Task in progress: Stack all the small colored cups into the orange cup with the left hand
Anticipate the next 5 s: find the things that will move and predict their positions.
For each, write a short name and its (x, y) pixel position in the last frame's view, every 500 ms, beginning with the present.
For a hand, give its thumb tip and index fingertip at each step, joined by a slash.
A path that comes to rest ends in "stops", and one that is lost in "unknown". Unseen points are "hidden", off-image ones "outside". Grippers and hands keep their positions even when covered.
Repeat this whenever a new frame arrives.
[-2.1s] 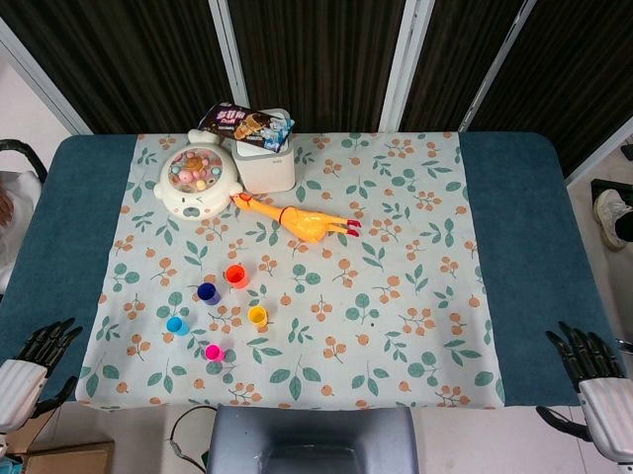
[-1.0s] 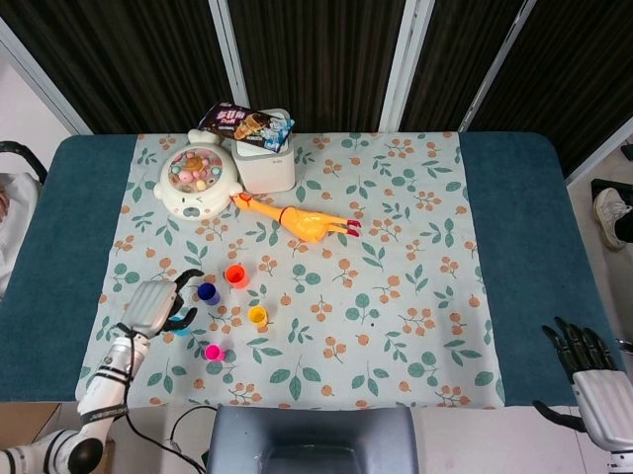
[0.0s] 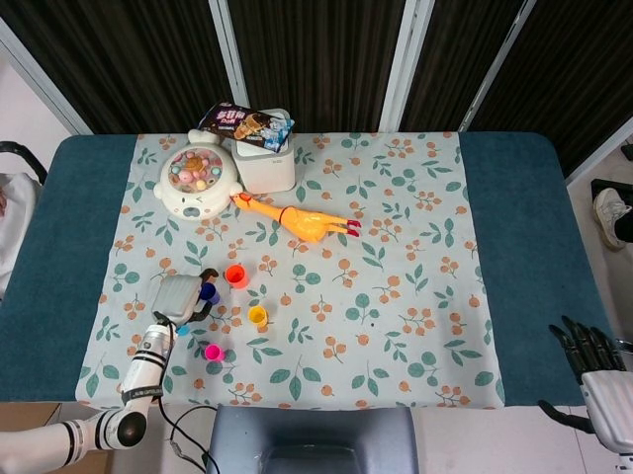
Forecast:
dark blue cup: (209, 293) (207, 292) (213, 282) (229, 258) (231, 269) (235, 274) stops
yellow cup: (258, 316) (258, 316) (258, 316) (258, 316) (258, 316) (258, 316) (258, 316) (258, 316) (258, 316) (257, 312) (248, 290)
left hand: (210, 303)/(217, 275) (204, 301)/(209, 279) (210, 291)/(215, 269) (226, 268)/(230, 246) (228, 279)/(233, 258) (232, 289)/(241, 246) (252, 331)/(267, 284) (259, 327)/(272, 294) (256, 326)/(266, 301) (255, 323)/(263, 303) (246, 300)/(254, 279)

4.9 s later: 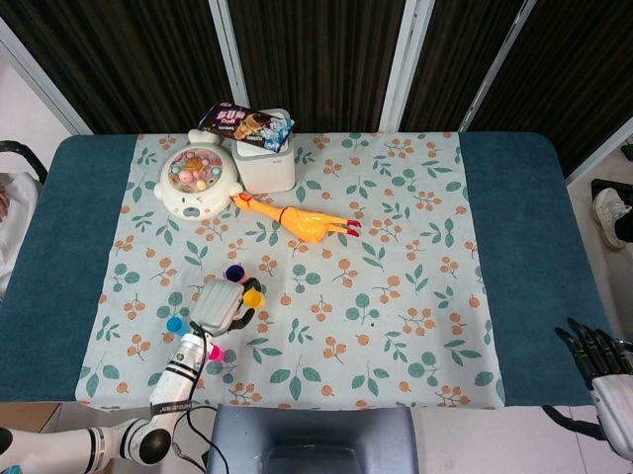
yellow cup: (254, 298) (232, 271) (230, 270) (235, 274) stops
light blue cup: (177, 326) hidden hidden hidden (177, 326) (177, 326) (177, 326) (178, 323) (199, 297) (225, 269) (230, 267)
left hand: (252, 309)/(260, 288) (231, 281)/(237, 260) (227, 281)/(232, 251) (220, 297)/(227, 250) (186, 336)/(195, 297) (176, 337)/(185, 308) (176, 336)/(183, 314) (177, 333)/(184, 313) (198, 306)/(203, 286) (225, 277)/(228, 258) (229, 277)/(232, 250)

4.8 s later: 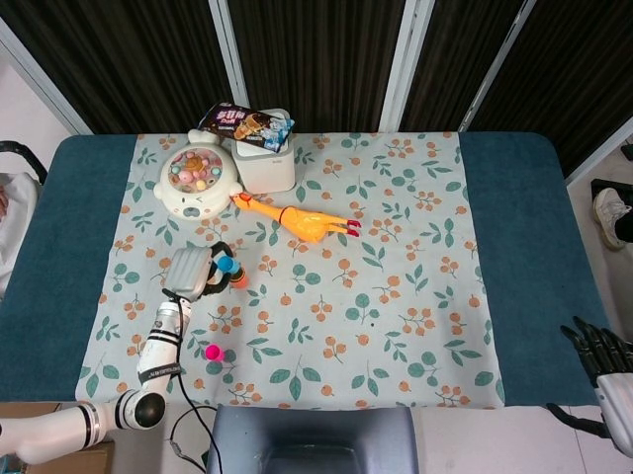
pink cup: (215, 353) (215, 353) (215, 353) (215, 353) (215, 353) (215, 353) (215, 353) (213, 353) (218, 316) (227, 279) (231, 268)
left hand: (228, 275)/(231, 255) (231, 279)/(233, 243) (230, 291)/(234, 241) (211, 342)/(225, 291) (202, 378)/(218, 334) (211, 365)/(224, 332) (211, 364)/(221, 340) (211, 362)/(219, 343) (217, 325)/(223, 306) (226, 289)/(230, 269) (230, 277)/(234, 258)
right hand: (547, 405)/(561, 327) (548, 405)/(562, 327) (548, 406)/(562, 327) (544, 409)/(555, 331) (540, 412)/(548, 333) (540, 410)/(549, 332) (540, 410)/(550, 332) (541, 410)/(551, 332) (541, 409)/(552, 332) (543, 407)/(555, 330) (545, 406)/(557, 328)

